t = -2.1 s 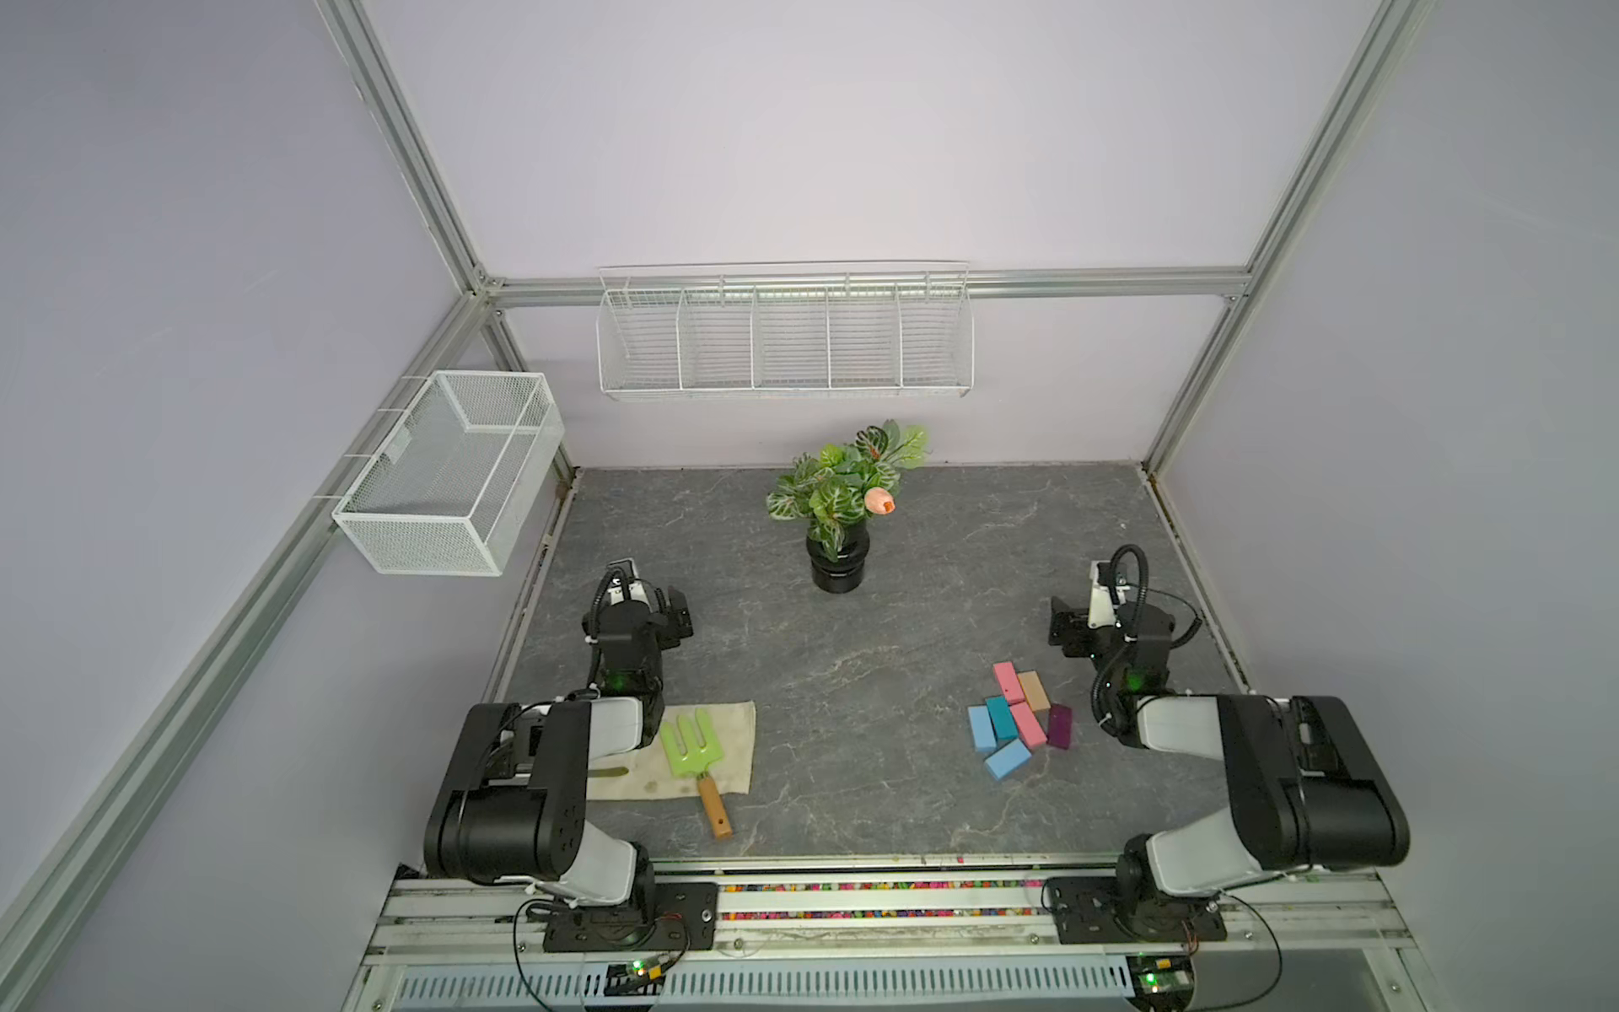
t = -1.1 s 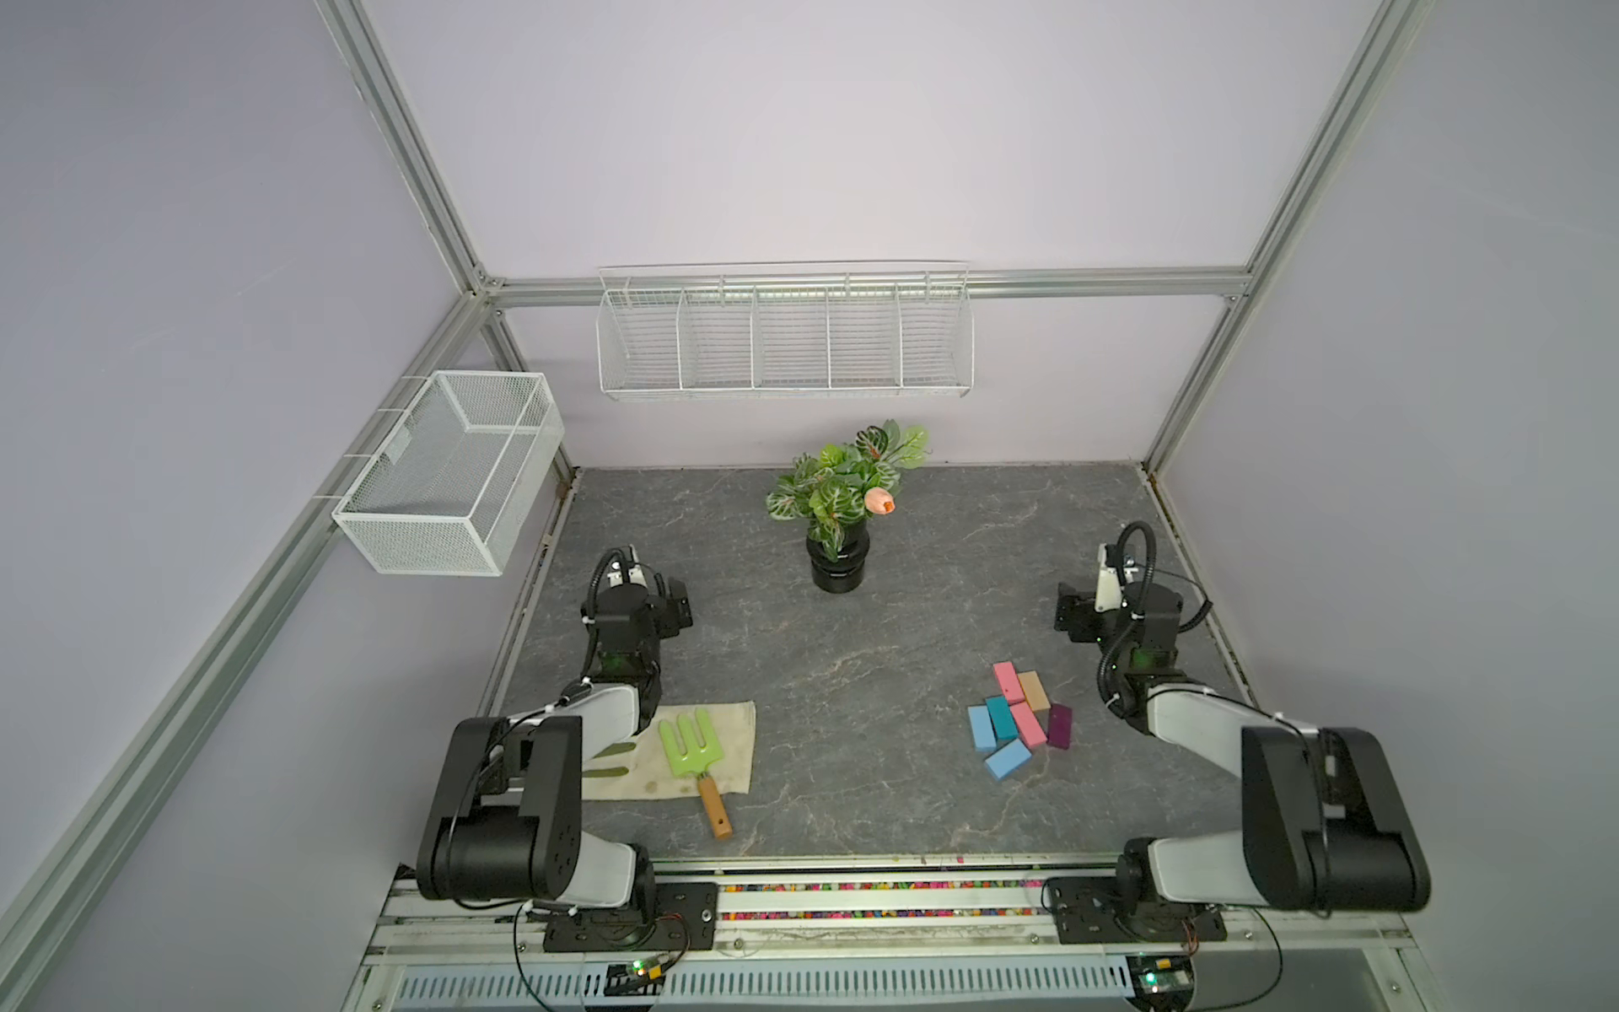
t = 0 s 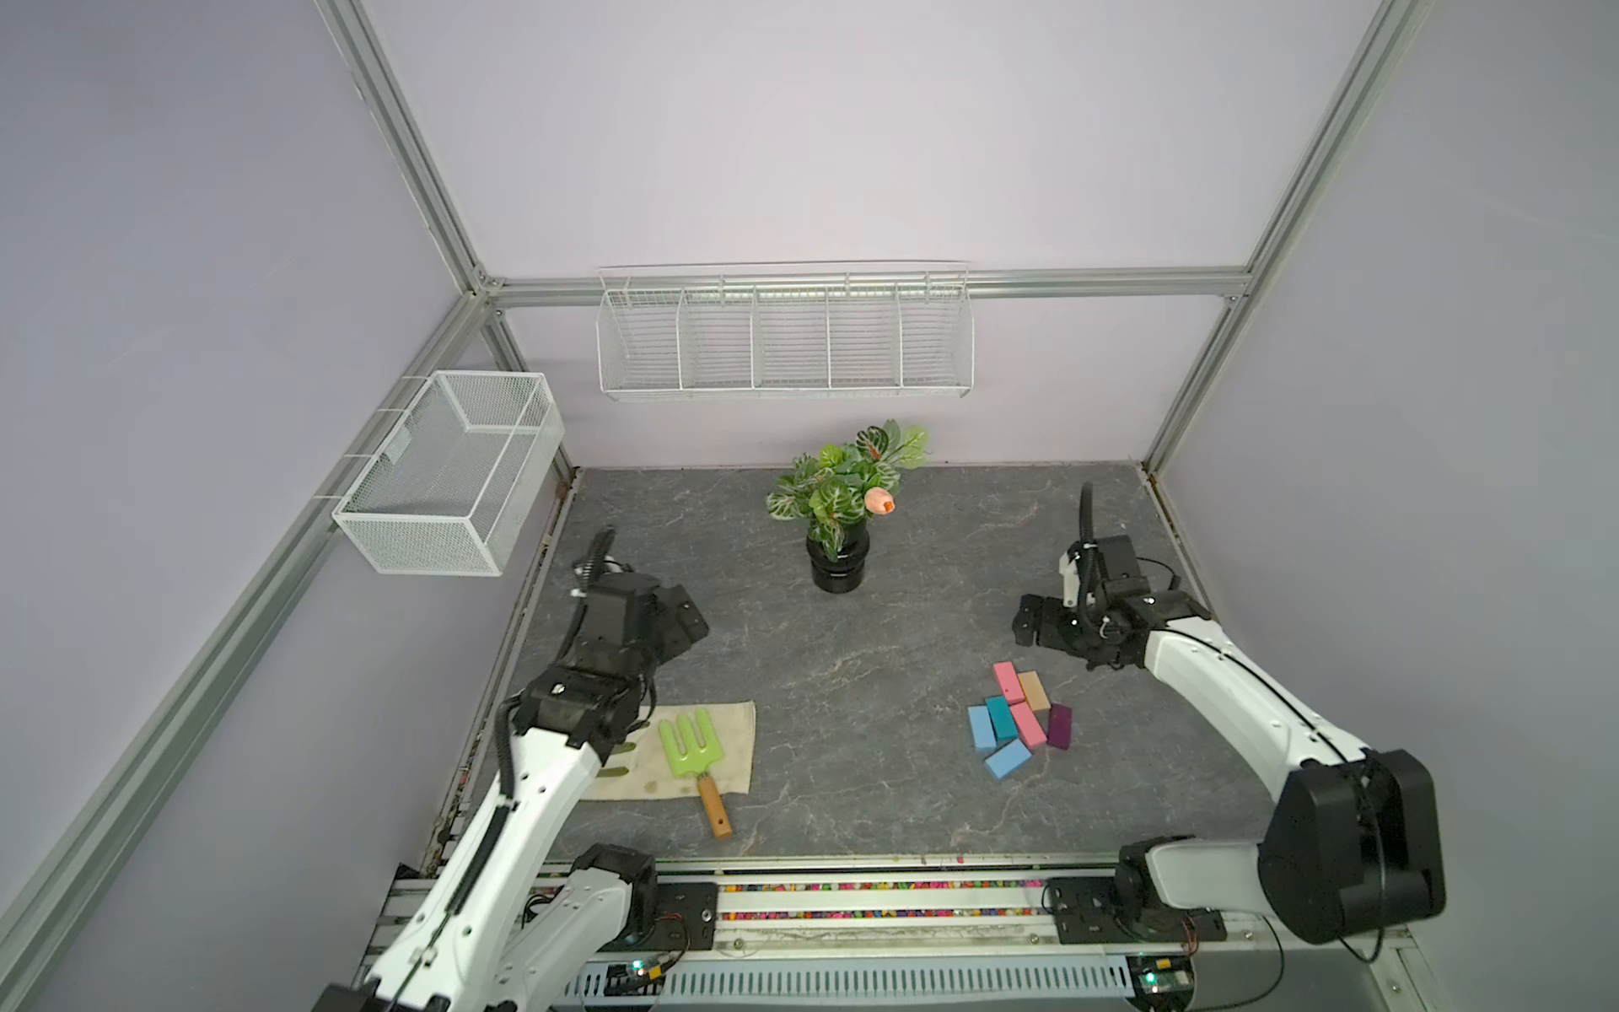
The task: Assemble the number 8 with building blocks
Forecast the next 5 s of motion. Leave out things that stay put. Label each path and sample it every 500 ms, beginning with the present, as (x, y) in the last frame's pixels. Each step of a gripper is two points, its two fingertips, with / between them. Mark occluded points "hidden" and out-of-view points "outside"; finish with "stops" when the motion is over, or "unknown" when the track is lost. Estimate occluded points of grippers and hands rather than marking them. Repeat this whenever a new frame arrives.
pink block: (1007, 681) (1007, 681) (1007, 683) (1002, 686) (1002, 686) (1003, 685) (998, 679) (966, 663) (928, 645) (928, 651) (949, 667)
robot's left gripper: (624, 635)/(687, 601) (670, 655)/(735, 627) stops
robot's right gripper: (1014, 626)/(1072, 638) (996, 664)/(1034, 667) (987, 671)/(1018, 672) (980, 668)/(1007, 667) (979, 666)/(1003, 664) (980, 680)/(1004, 678) (982, 675)/(997, 673) (953, 665)/(962, 665) (912, 632)/(923, 638) (918, 635)/(932, 644) (939, 654)/(958, 666)

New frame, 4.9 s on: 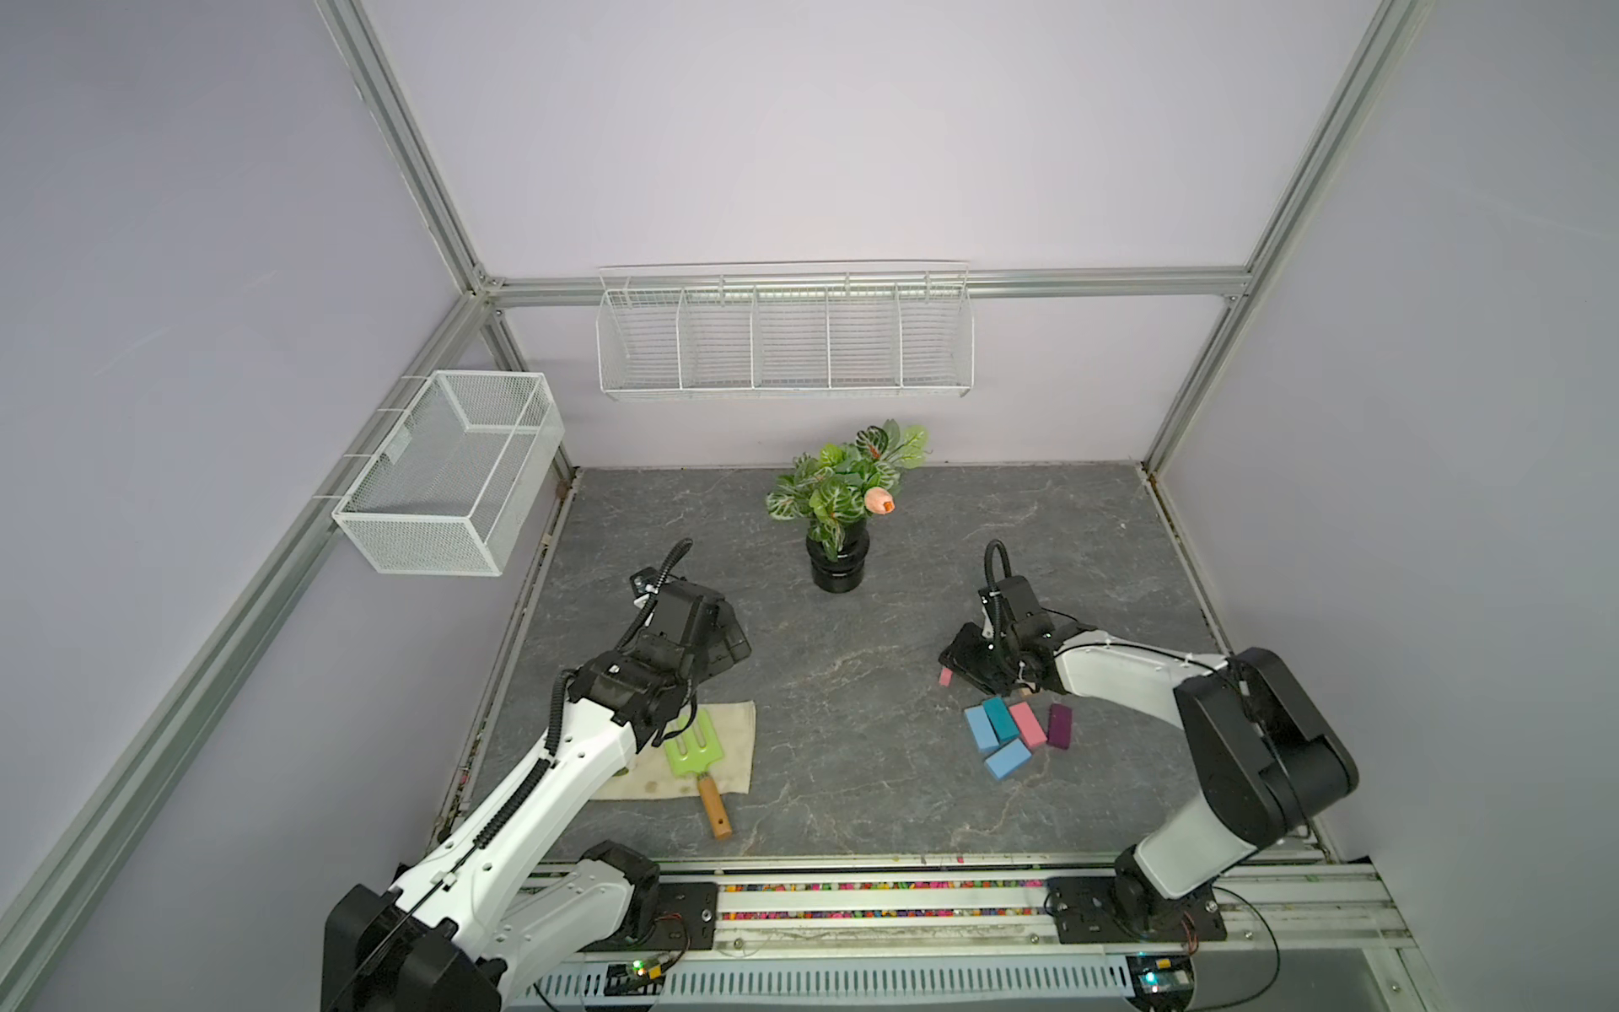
pink block: (949, 668) (949, 665) (949, 663) (945, 662) (941, 660) (936, 658) (931, 655) (923, 653) hidden (921, 645) (921, 645)
robot's right gripper: (939, 658)/(956, 670) (938, 642)/(954, 651) (975, 636)/(976, 637) (964, 672)/(965, 673) (941, 657)/(942, 657) (932, 648)/(933, 649) (939, 679)/(941, 680) (909, 671)/(910, 671) (900, 660)/(901, 660) (937, 653)/(980, 659) (1003, 678)/(1048, 687)

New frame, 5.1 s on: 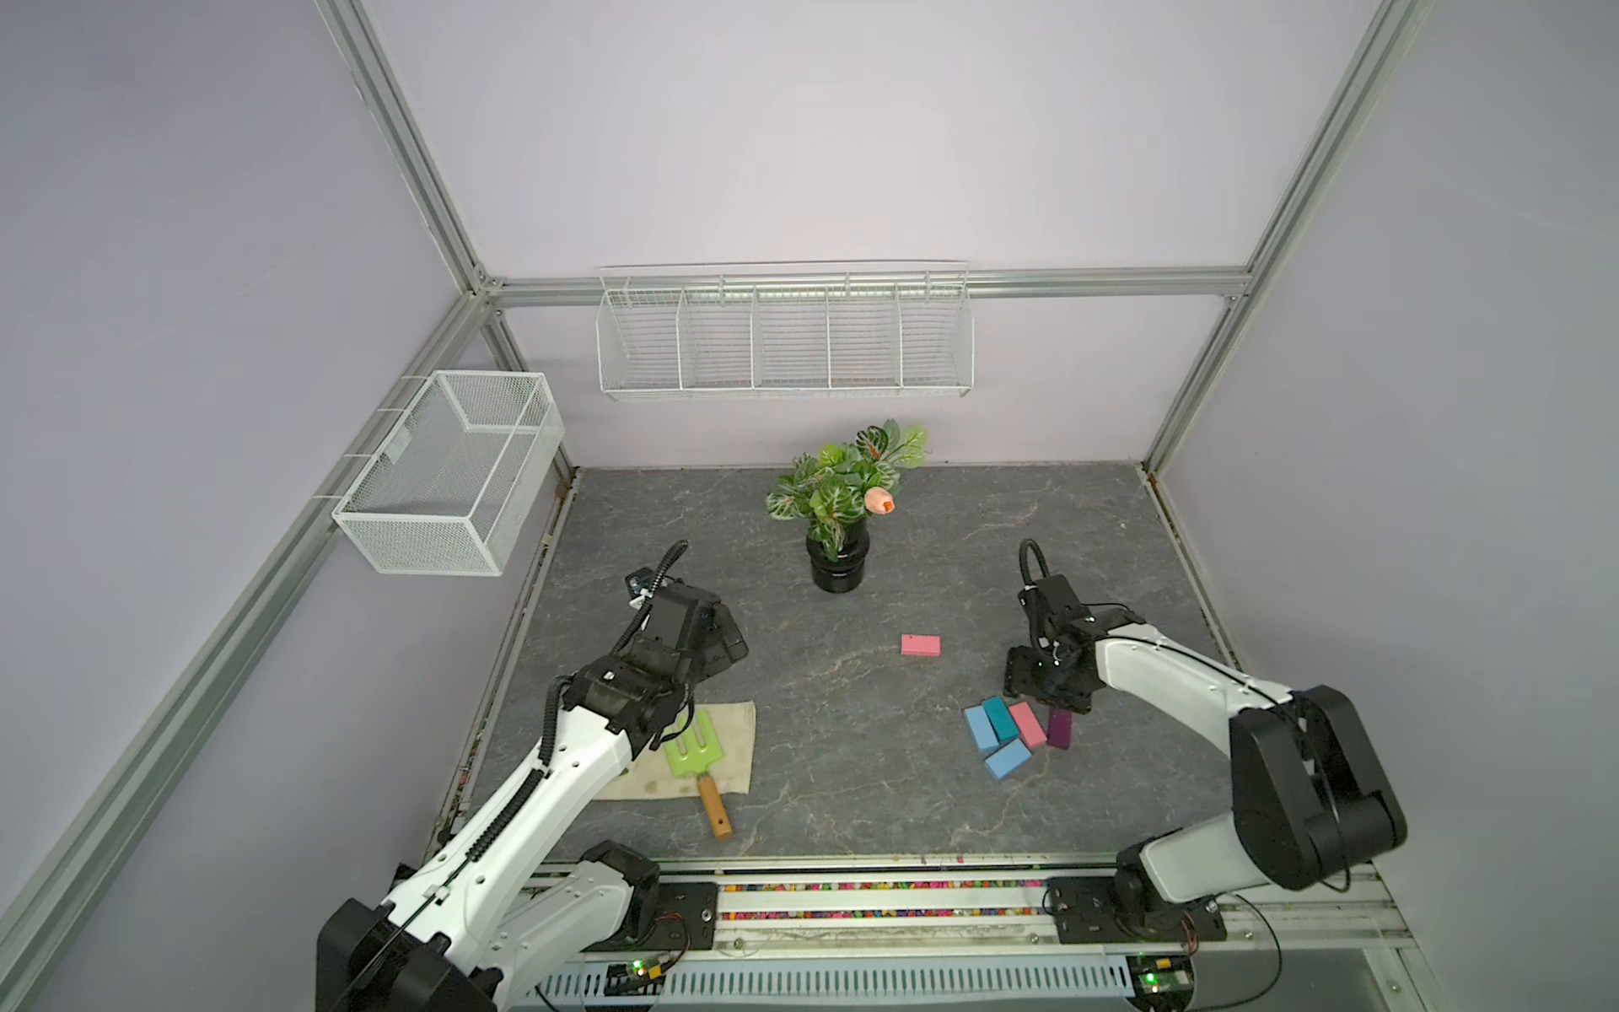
robot's right gripper: (1009, 688)/(1054, 698) (1009, 696)/(1046, 703) (1009, 685)/(1037, 690) (1011, 679)/(1028, 682) (976, 667)/(993, 670) (911, 697)/(928, 699) (885, 700)/(902, 703) (883, 698)/(900, 701) stops

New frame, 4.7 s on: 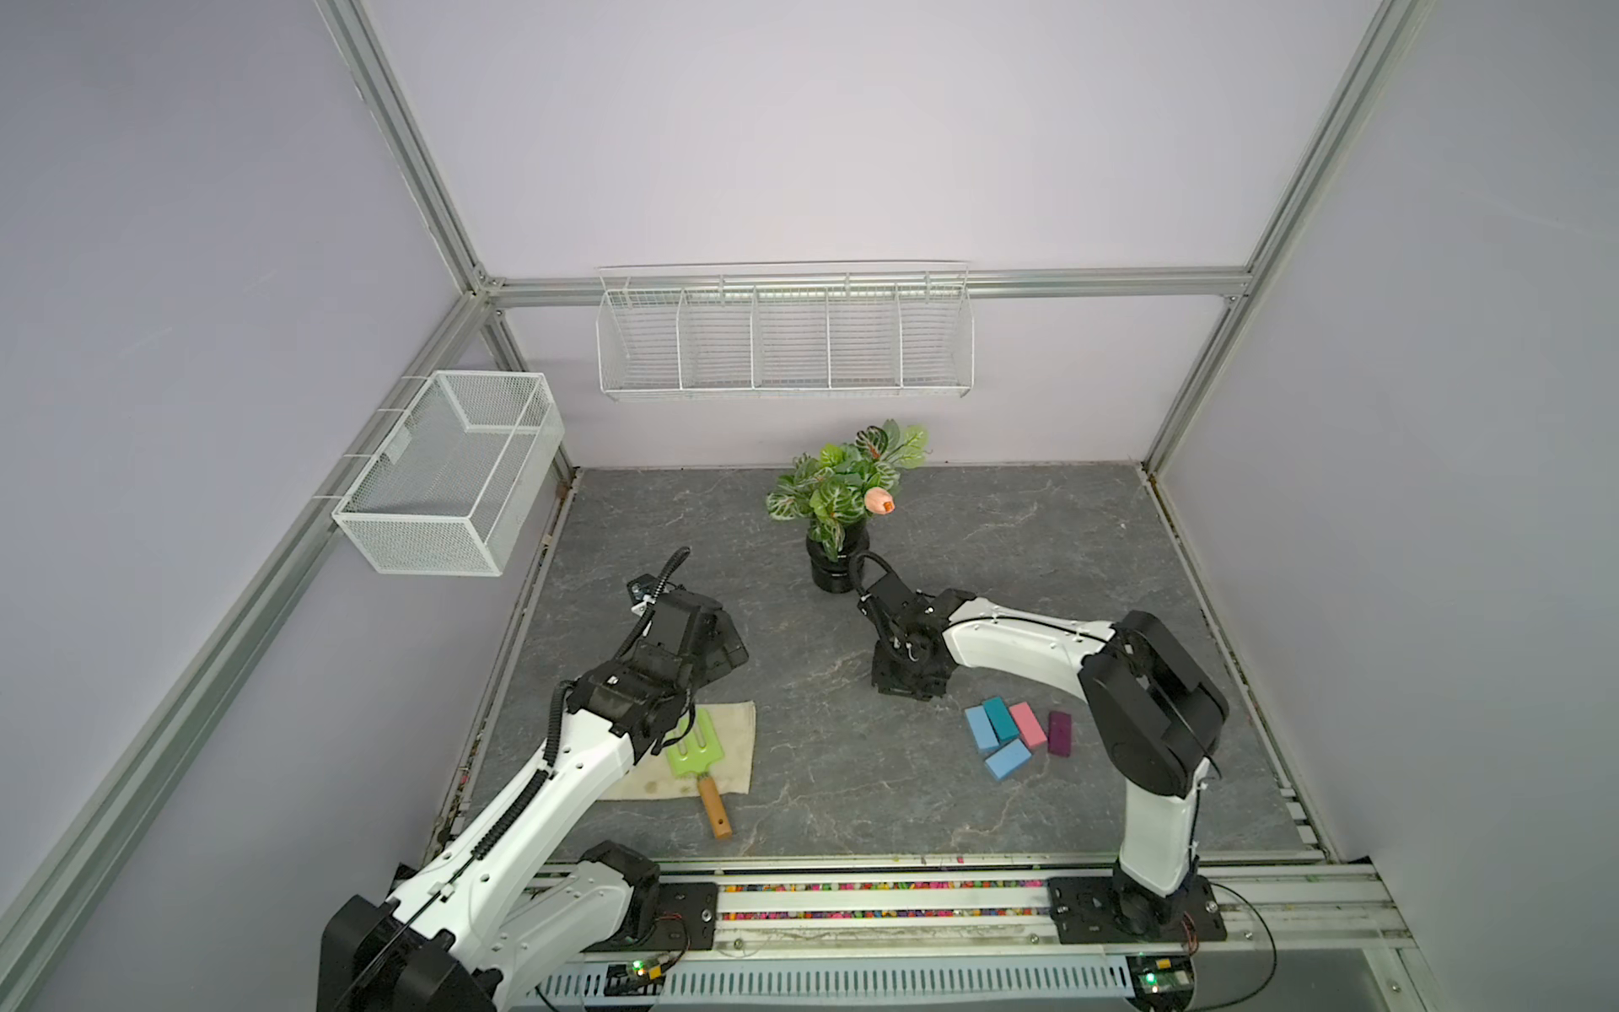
robot's right gripper: (886, 687)/(903, 690) (886, 687)/(903, 690) (882, 686)/(905, 690) (880, 686)/(905, 690) (873, 679)/(906, 685) (929, 656)/(967, 660) (912, 678)/(955, 669) (882, 684)/(920, 672) (885, 685)/(902, 679) (889, 687)/(903, 686) (904, 683)/(919, 683)

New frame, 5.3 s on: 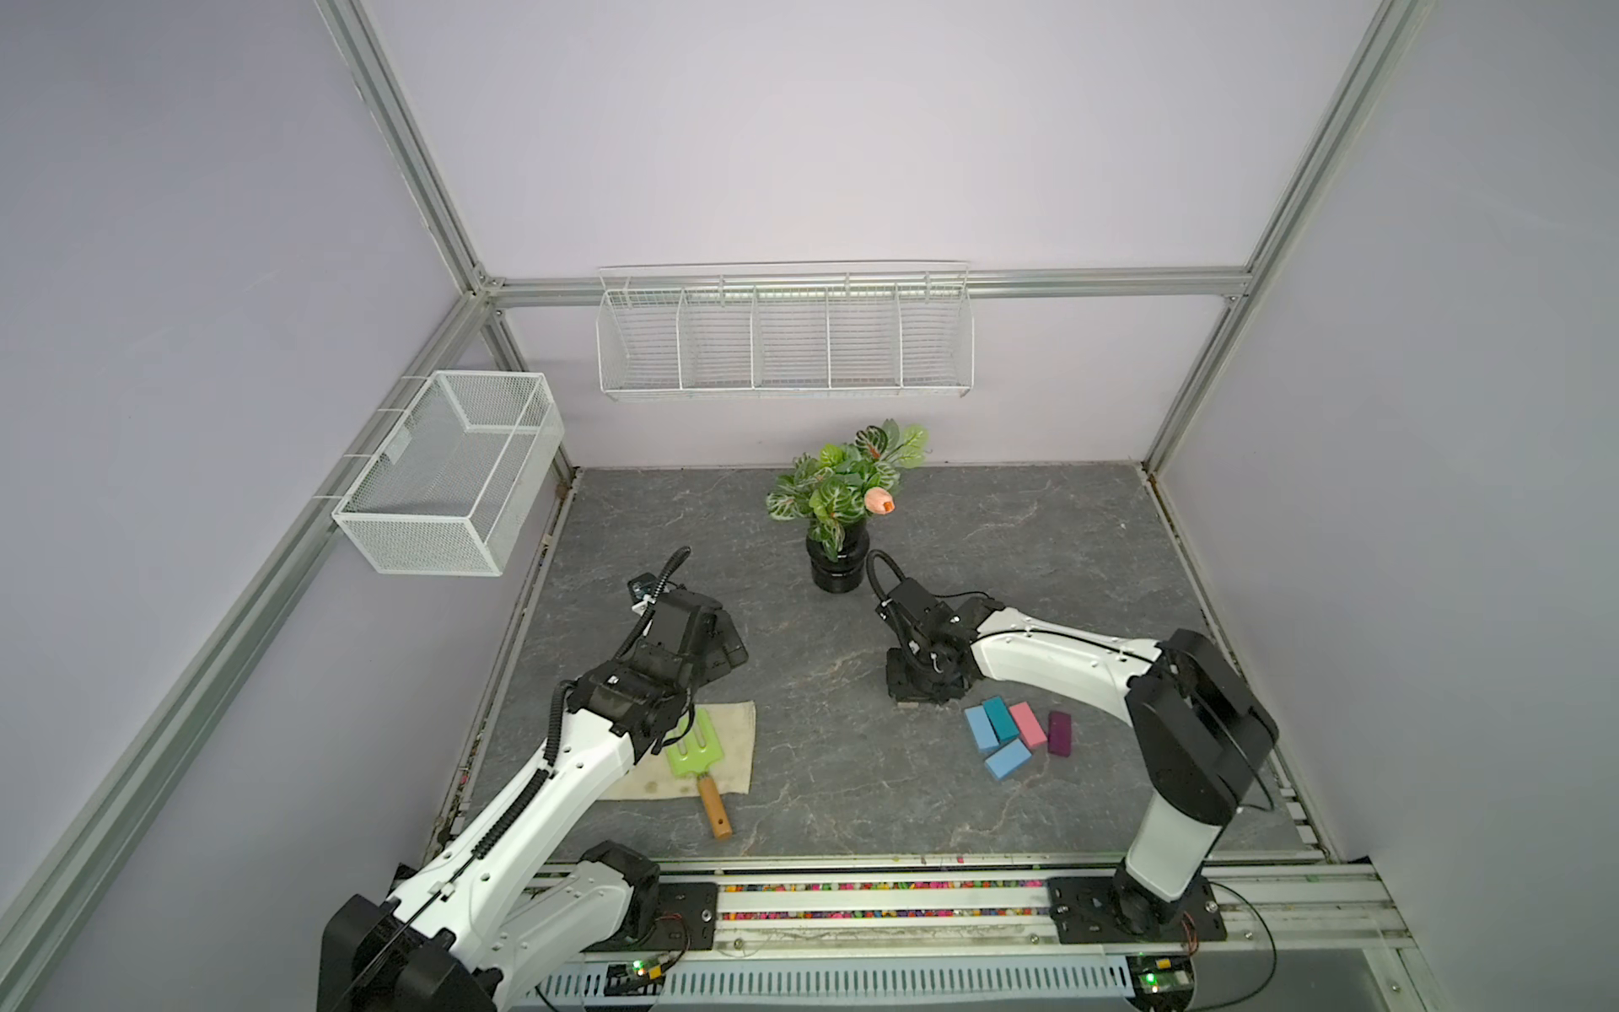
robot's right gripper: (898, 691)/(913, 692) (889, 691)/(904, 693) (885, 684)/(900, 686) (887, 679)/(901, 681) (887, 678)/(901, 680) (888, 677)/(902, 680) (886, 677)/(904, 680) (883, 676)/(908, 681) (885, 676)/(917, 680) (903, 660)/(956, 663) (944, 671)/(945, 671)

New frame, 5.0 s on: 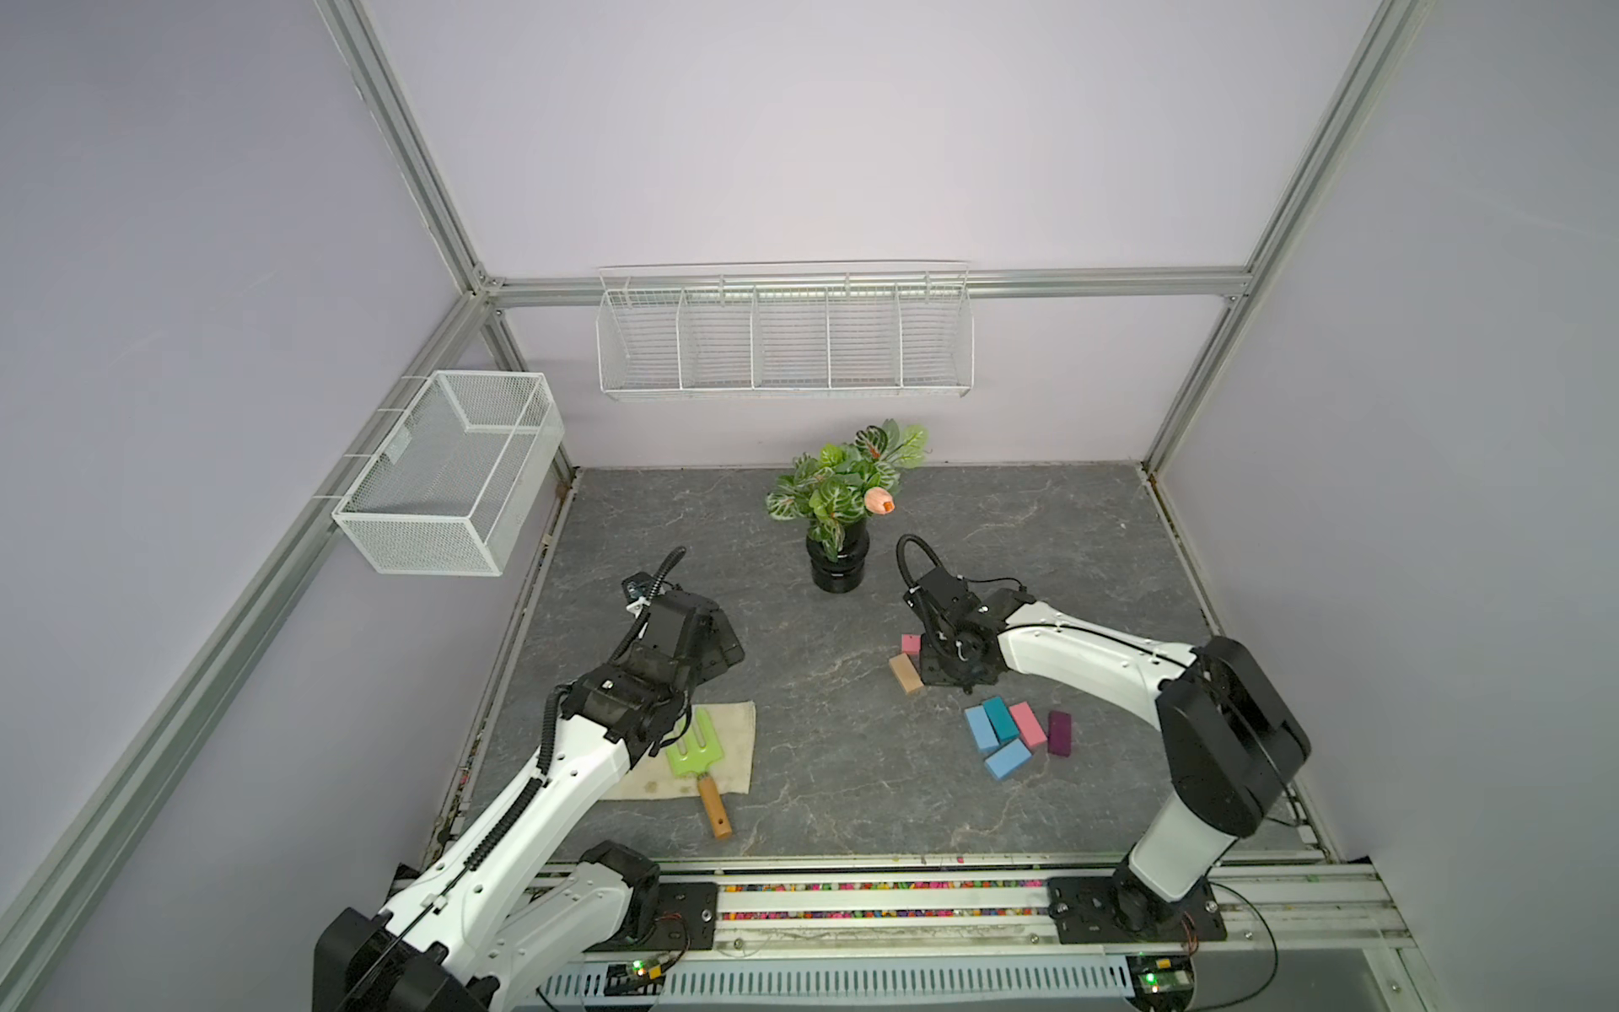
light blue block: (981, 729) (981, 729) (981, 729) (981, 729) (981, 729) hidden hidden hidden hidden (950, 683) (949, 683)
robot's right gripper: (944, 671)/(945, 671) (928, 680)/(929, 680) (922, 682)/(923, 682) (916, 684)/(917, 684) (920, 681)/(923, 681) (969, 677)/(1012, 680) (966, 736)/(999, 736) (967, 736)/(989, 736) (949, 697)/(965, 697) (938, 689)/(954, 689) (937, 687)/(952, 687)

